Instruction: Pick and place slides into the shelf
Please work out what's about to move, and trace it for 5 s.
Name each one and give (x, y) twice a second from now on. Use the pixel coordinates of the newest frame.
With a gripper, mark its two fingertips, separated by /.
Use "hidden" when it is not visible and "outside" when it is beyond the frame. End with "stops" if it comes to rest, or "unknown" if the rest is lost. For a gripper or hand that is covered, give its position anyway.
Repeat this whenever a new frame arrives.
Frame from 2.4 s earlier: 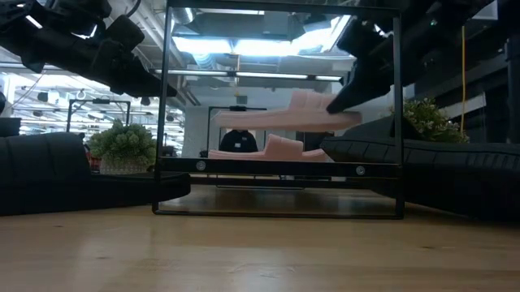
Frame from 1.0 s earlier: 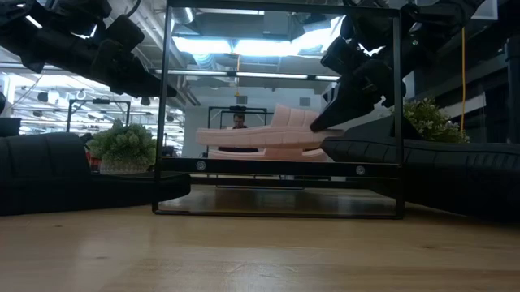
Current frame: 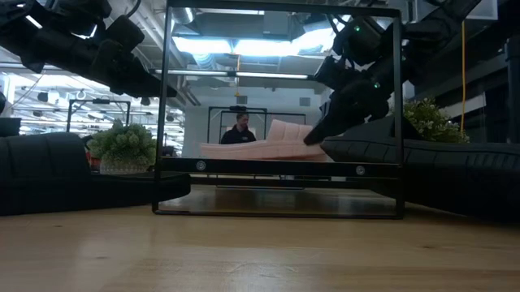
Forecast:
black metal shelf: (279, 109) (279, 109) (280, 111) (281, 111) (281, 111) (283, 112) (284, 112) (286, 112) stops
robot's right gripper: (306, 148)/(306, 148) (306, 146)/(306, 146) (306, 146)/(306, 146) (306, 149)/(306, 149) (298, 158)/(297, 158) (300, 160)/(299, 160) (304, 148)/(304, 148) (305, 149)/(305, 149) (303, 158)/(303, 158) stops

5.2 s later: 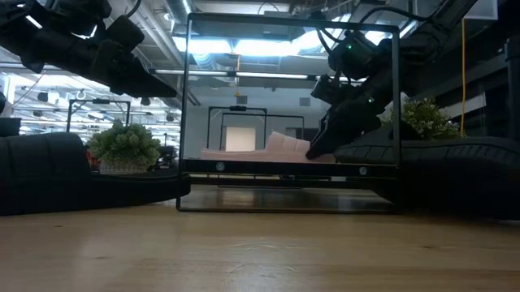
robot's right gripper: (308, 162)/(306, 161) (324, 155)/(322, 155) (331, 132)/(330, 133) (336, 104)/(336, 106) (336, 99)/(336, 99) (338, 113)/(338, 113) (334, 108)/(334, 108) (331, 105)/(332, 105) (329, 98)/(329, 98) (340, 85)/(340, 85) (346, 93)/(346, 93)

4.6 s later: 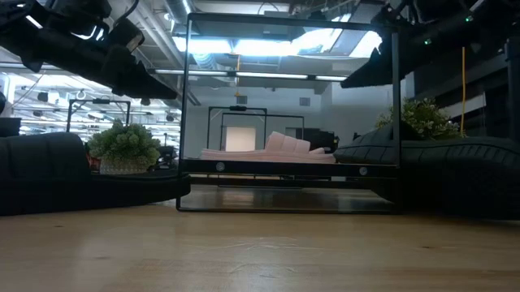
robot's left gripper: (176, 97)/(176, 97) (178, 90)/(178, 90) (177, 55)/(177, 55) (176, 52)/(176, 52) (177, 51)/(177, 51) (177, 51)/(177, 51) (177, 51)/(177, 51) (176, 53)/(176, 53) (175, 57)/(175, 57) stops
robot's right gripper: (342, 90)/(342, 90) (344, 93)/(344, 93) (355, 94)/(354, 94) (375, 51)/(375, 51) (404, 61)/(403, 61) (416, 68)/(416, 68) (431, 119)/(430, 119) (428, 127)/(426, 127) (429, 143)/(422, 142) (428, 167)/(421, 163) (422, 167)/(416, 163)

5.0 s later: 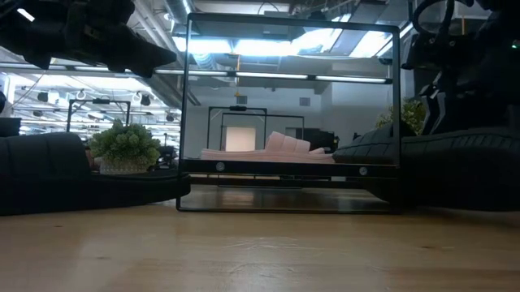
black slide sandal: (442, 167) (440, 169) (435, 153) (417, 112) (370, 81) (334, 66) (311, 78) (295, 87) (290, 101) (284, 126) (284, 140)
robot's right gripper: (422, 167)/(416, 163) (413, 162)/(411, 157) (410, 153)/(410, 153) (391, 98)/(390, 97) (358, 76)/(358, 76) (309, 51)/(308, 51) (296, 62)/(295, 62) (285, 76)/(285, 75) (283, 92)/(282, 91) (273, 115)/(272, 114) (268, 130)/(268, 129)

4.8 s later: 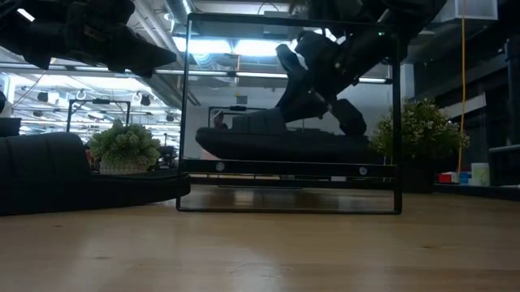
black slide sandal: (284, 140) (284, 140) (285, 142) (285, 143) (285, 144) (278, 141) (271, 142) stops
robot's right gripper: (271, 131)/(270, 130) (266, 128)/(266, 127) (267, 128)/(267, 127) (268, 129)/(267, 128) (268, 129)/(267, 128) (266, 127)/(266, 126) (264, 125)/(263, 124) (260, 128)/(259, 127) (261, 129)/(259, 126) stops

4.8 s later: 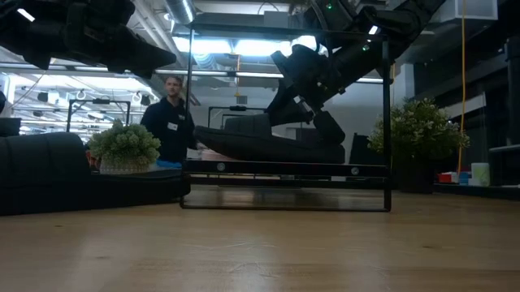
robot's right gripper: (263, 132)/(261, 129) (263, 132)/(262, 129) (264, 134)/(262, 131) (267, 139)/(260, 127) (268, 141)/(258, 124) (274, 145)/(267, 129) (275, 143)/(268, 126) (275, 143)/(268, 126) (273, 139)/(265, 122) (272, 138)/(265, 121) (270, 134)/(264, 120)

